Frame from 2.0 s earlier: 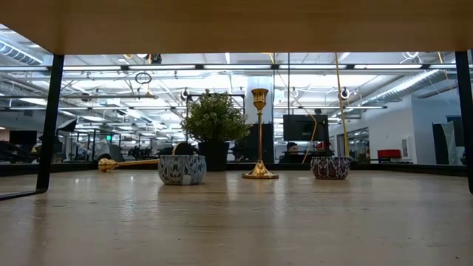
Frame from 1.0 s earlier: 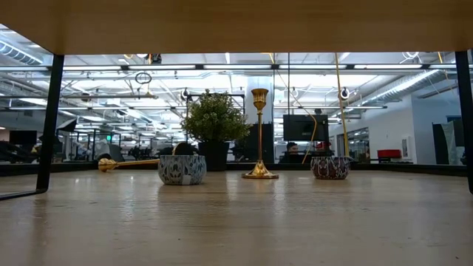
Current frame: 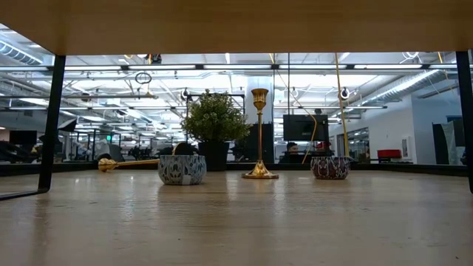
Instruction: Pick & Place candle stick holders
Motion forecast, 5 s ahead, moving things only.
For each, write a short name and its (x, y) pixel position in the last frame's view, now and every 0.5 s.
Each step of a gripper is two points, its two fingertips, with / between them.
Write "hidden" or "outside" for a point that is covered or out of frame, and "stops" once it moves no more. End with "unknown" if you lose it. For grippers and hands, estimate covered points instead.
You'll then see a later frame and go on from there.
right gripper: outside outside outside outside outside outside outside outside outside (304, 58)/(305, 70) (310, 69)/(315, 83)

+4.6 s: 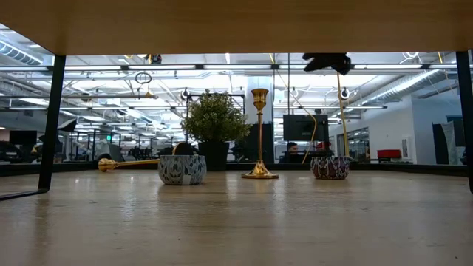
left gripper: outside outside (137, 84)/(160, 77) (155, 96)/(169, 85) (175, 106)/(179, 104) (166, 124)/(186, 132) (168, 137)/(190, 142) (171, 151)/(194, 151) (172, 157)/(195, 156) (177, 162)/(197, 159) (176, 162)/(196, 159)
right gripper: (304, 58)/(305, 70) (311, 72)/(317, 86) (319, 86)/(329, 102) (320, 92)/(332, 111) (317, 91)/(330, 110) (314, 91)/(327, 109) (312, 90)/(326, 108) (311, 89)/(325, 107) (310, 88)/(324, 107) (306, 86)/(320, 105) (303, 84)/(316, 103)

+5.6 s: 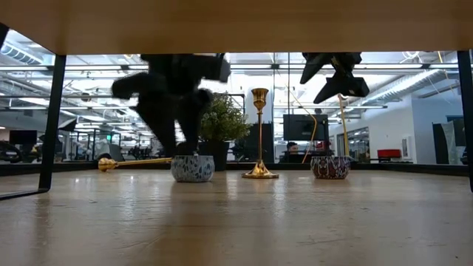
blue and white patterned candle tin: (193, 168) (193, 168) (193, 168) (193, 168) (193, 168) (193, 168) (193, 168) (191, 159) (189, 148) (158, 87) hidden
left gripper: (171, 156)/(193, 153) (187, 145)/(203, 145) (193, 151)/(202, 152) (191, 154)/(200, 153) (184, 161)/(194, 160) (188, 175)/(196, 170) (186, 182)/(195, 175) (186, 174)/(193, 167) (187, 162)/(191, 157) (165, 92)/(158, 91) outside
right gripper: (302, 83)/(315, 103) (302, 83)/(315, 102) (300, 81)/(313, 101) (300, 81)/(313, 101) (297, 79)/(310, 100) (297, 78)/(310, 99) (297, 77)/(310, 98) (297, 76)/(311, 98) (298, 75)/(311, 97) (297, 74)/(310, 96) (295, 70)/(306, 93)

